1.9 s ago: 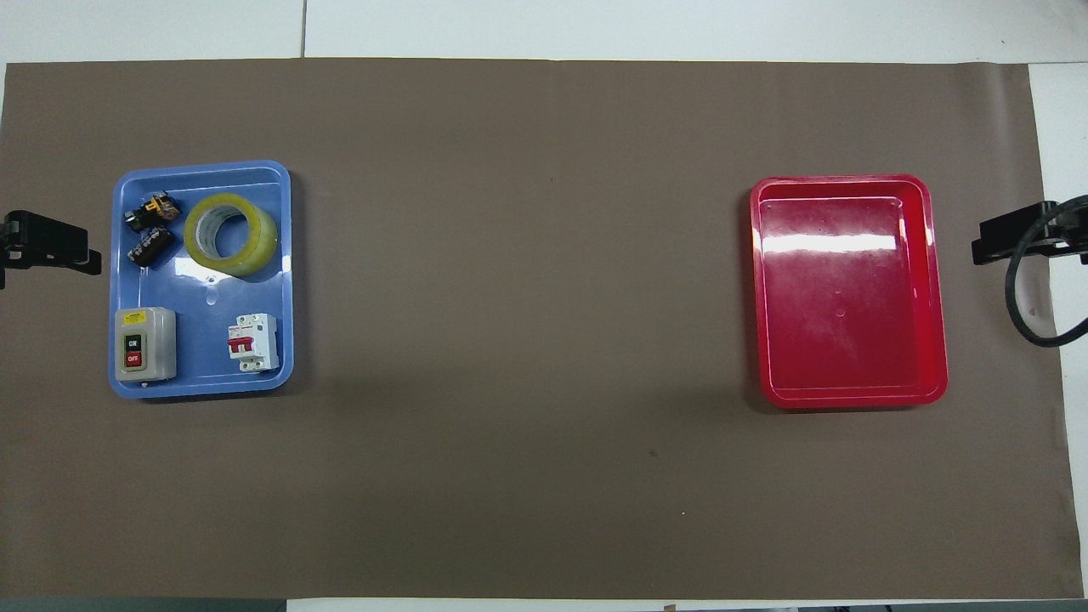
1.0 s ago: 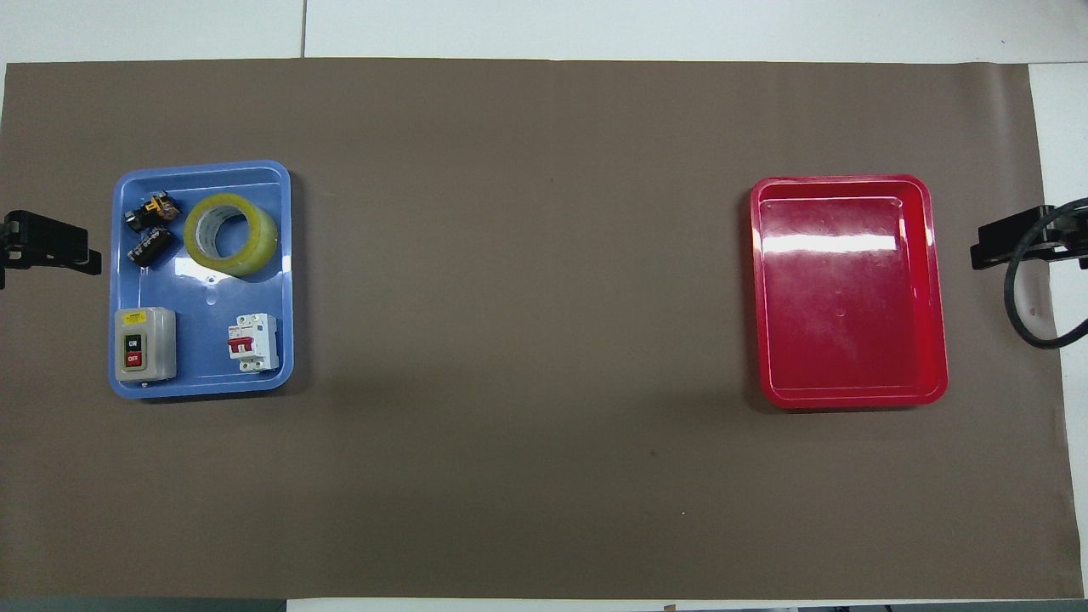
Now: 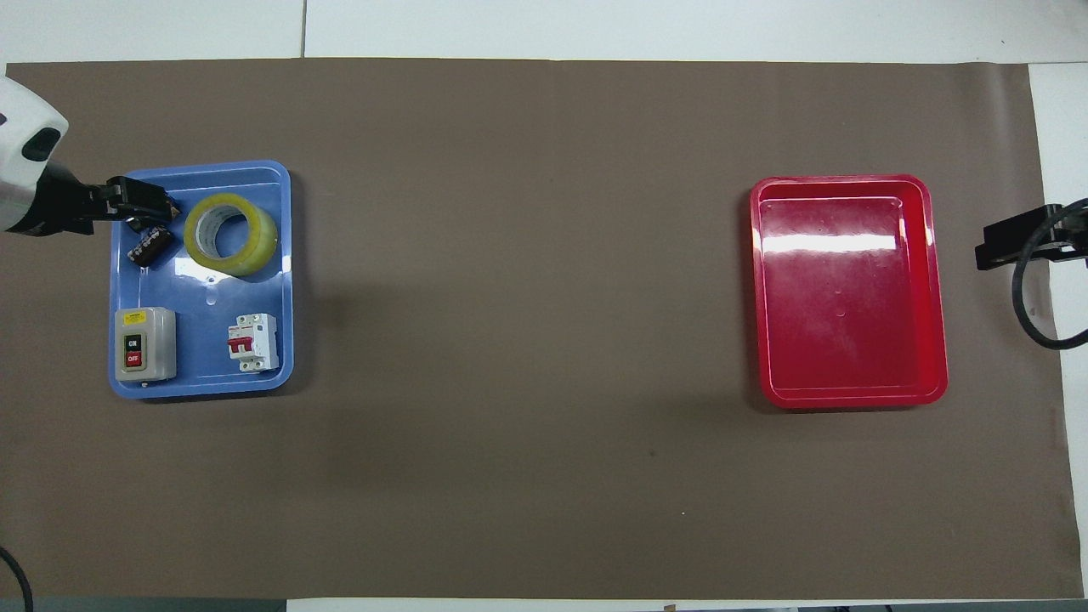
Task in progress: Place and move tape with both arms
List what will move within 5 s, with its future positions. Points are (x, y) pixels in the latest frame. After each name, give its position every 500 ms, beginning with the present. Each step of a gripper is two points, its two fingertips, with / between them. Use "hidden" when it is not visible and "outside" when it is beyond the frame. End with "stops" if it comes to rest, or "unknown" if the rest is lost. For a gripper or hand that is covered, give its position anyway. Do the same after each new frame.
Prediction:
yellow tape roll: (231, 235) (231, 235) (231, 236) (230, 242) (222, 234) (309, 224) (458, 257) (527, 284) (546, 287) stops
robot's left gripper: (157, 208)/(83, 221) (200, 212)/(136, 224) (211, 239)/(152, 250) (208, 244)/(185, 248) (183, 238)/(169, 241) (279, 226)/(264, 230) (431, 258)/(417, 262) (500, 282)/(487, 286) (524, 284)/(505, 290) (531, 261)/(474, 281) (437, 233)/(373, 255)
robot's right gripper: outside/(988, 256) outside/(988, 256) outside/(988, 256) outside/(988, 256) outside/(988, 256) outside/(988, 256) outside/(988, 256) (1084, 252)/(982, 253) (1076, 248)/(974, 251) (922, 230)/(830, 239) (718, 240)/(644, 248)

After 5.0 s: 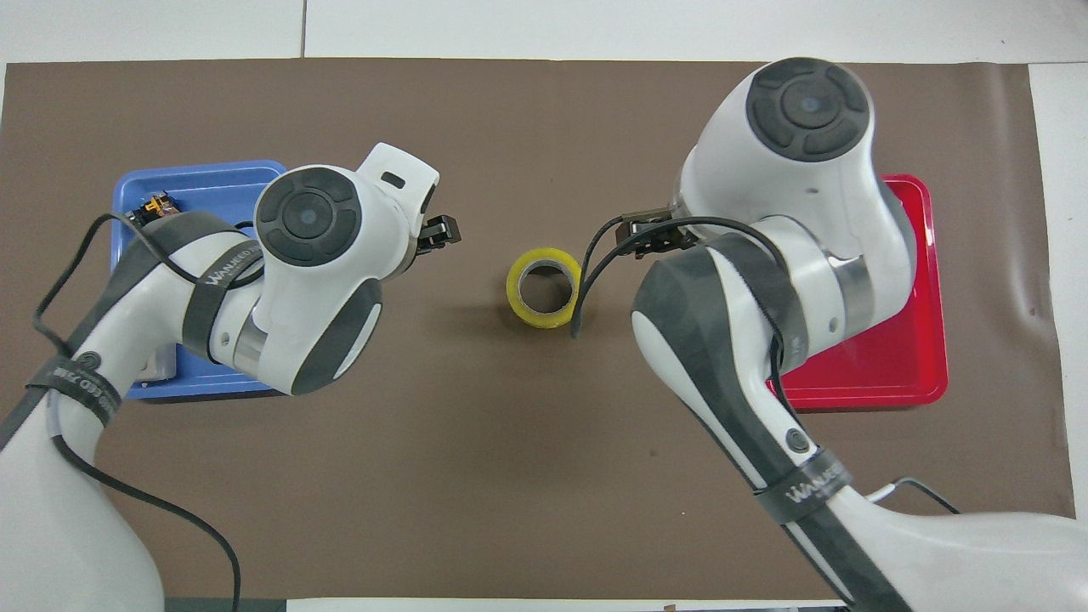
yellow tape roll: (546, 287) (546, 287) (546, 287) (556, 293) (582, 276) (756, 241) (835, 276) (839, 291) (845, 293) stops
robot's left gripper: (437, 233)/(373, 255) (326, 228)/(255, 246) (167, 238)/(85, 255) (106, 255)/(19, 274) (111, 268)/(24, 286) stops
robot's right gripper: (718, 240)/(644, 248) (614, 269)/(552, 278) (612, 286)/(555, 294) (592, 291)/(576, 293) (623, 269)/(608, 271) (798, 238)/(783, 241) (872, 264)/(858, 269) (871, 275)/(858, 280) (876, 276)/(863, 281) (895, 261)/(850, 278) (873, 242)/(802, 247)

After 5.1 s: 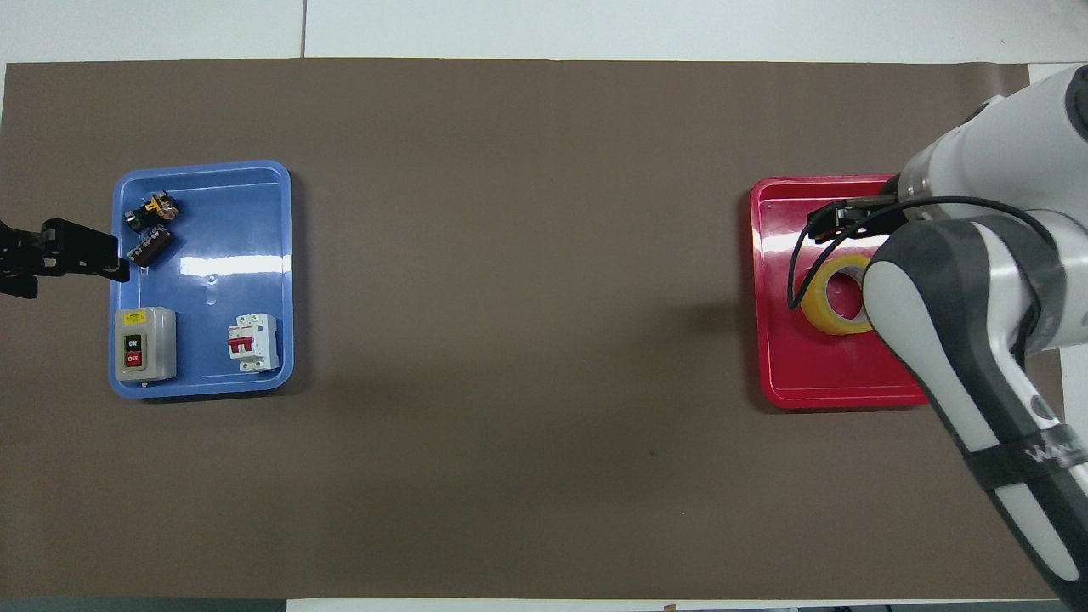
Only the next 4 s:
robot's right gripper: (893, 233)/(817, 235) (1044, 232)/(949, 222) (1075, 253)/(976, 240) (1069, 260)/(969, 250) (1080, 252)/(971, 246) stops

